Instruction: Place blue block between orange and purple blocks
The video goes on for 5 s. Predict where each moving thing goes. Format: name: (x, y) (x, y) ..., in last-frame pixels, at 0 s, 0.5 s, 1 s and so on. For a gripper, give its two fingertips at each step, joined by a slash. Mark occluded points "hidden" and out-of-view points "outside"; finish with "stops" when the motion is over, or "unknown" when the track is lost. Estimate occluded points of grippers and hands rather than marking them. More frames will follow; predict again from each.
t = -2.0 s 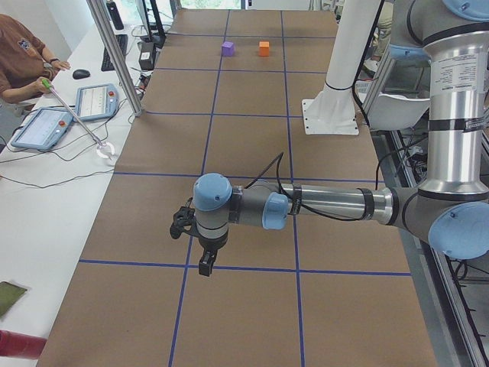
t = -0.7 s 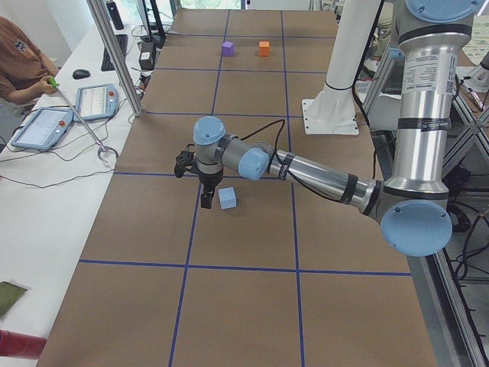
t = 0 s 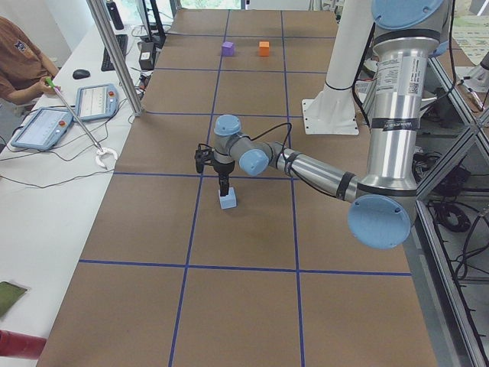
light blue block: (227, 198) (227, 198) (227, 187) (228, 159) (229, 130) (230, 112) (234, 112) (237, 112) hidden hidden hidden
left gripper: (224, 196)/(225, 190) (227, 202)/(227, 195) (229, 195)/(229, 187) (229, 165)/(229, 159) (229, 135)/(229, 130) (230, 117)/(230, 111) (233, 116)/(233, 111) (236, 116)/(236, 110) (227, 127)/(228, 121) (217, 145)/(219, 139) (208, 165)/(210, 160)

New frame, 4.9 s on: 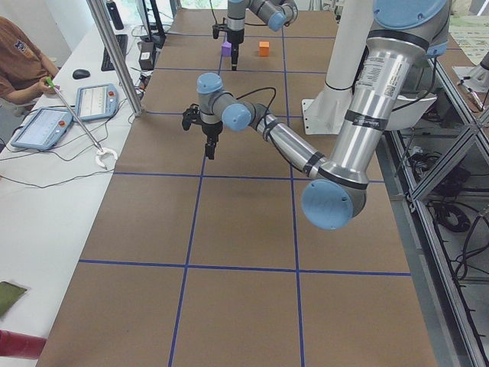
light blue block: hidden hidden hidden (237, 111) (233, 85) (230, 59) (229, 40) (237, 39) (243, 43) (246, 47) (247, 48)
left gripper: (209, 159)/(211, 154) (203, 190)/(205, 184) (197, 221)/(200, 213) (190, 252)/(194, 243) (196, 261)/(200, 252) (202, 270)/(206, 261) (206, 275)/(210, 267) (204, 273)/(208, 265) stops
right gripper: (234, 70)/(235, 67) (236, 85)/(236, 81) (238, 101)/(238, 96) (240, 115)/(240, 110) (236, 88)/(236, 83) (233, 61)/(233, 57) (232, 42)/(232, 38) (239, 41)/(239, 38) (245, 45)/(245, 42) (246, 46)/(246, 42) (245, 42)/(245, 38)

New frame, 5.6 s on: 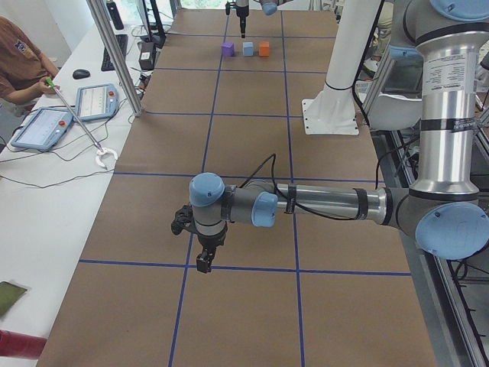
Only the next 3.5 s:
right gripper: (243, 37)/(243, 34) (245, 28)/(245, 24) (247, 18)/(247, 15) (249, 11)/(249, 8) outside outside outside outside

